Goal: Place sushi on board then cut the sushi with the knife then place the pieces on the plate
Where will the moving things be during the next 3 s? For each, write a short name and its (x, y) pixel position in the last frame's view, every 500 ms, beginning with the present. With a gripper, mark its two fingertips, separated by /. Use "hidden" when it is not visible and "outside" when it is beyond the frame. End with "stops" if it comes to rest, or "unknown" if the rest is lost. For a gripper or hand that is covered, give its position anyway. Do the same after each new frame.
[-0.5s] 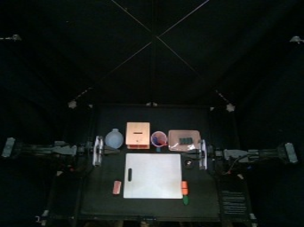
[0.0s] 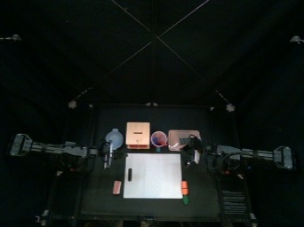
dark green sushi roll: (186, 141) (186, 141) (186, 141) (186, 141) (184, 143) (182, 145) (181, 146)
right gripper: (178, 149)/(178, 153) (179, 143)/(178, 149) (180, 138)/(179, 145) (183, 139)/(182, 145) (181, 142)/(182, 147) (179, 144)/(181, 149) (177, 145)/(181, 150)

